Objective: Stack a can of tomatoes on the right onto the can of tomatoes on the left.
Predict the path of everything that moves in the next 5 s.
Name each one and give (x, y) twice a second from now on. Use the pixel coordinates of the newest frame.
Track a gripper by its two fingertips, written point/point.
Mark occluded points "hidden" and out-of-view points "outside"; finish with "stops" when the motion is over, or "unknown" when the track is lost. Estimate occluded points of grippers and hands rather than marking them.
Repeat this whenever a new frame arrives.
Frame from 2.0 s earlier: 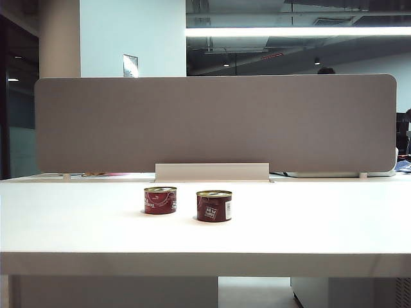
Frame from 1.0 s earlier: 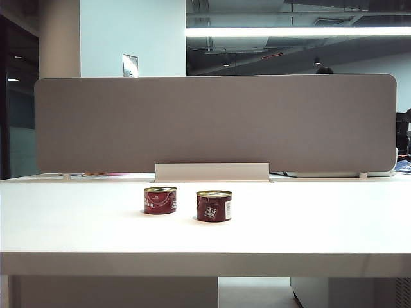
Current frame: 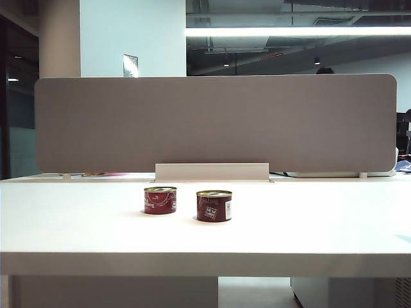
dark red tomato can with barcode: (214, 206) (214, 206) (214, 206) (214, 206) (214, 206) (214, 206) (213, 204) (194, 162) (178, 154) (166, 168) (163, 174)
robot's right gripper: outside (332, 101)/(334, 102) (266, 137)/(267, 138) (209, 159)/(246, 162) (203, 197)/(240, 196) (190, 210)/(228, 203) (198, 207)/(221, 203) (172, 157)/(195, 156) (163, 153)/(185, 153) (150, 167)/(173, 166) (148, 176)/(171, 175)

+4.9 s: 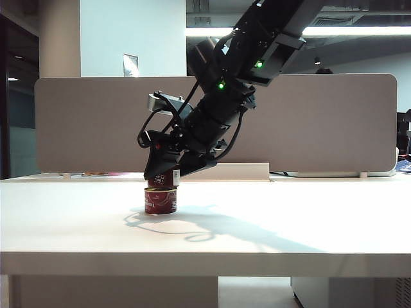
robot's right gripper: (148, 176)/(171, 176) (146, 172)/(169, 171) (144, 179)/(167, 178) (143, 180)/(170, 178) (135, 145)/(172, 146) (206, 53)/(208, 53) (300, 42)/(301, 42) (385, 56)/(387, 57) outside outside outside

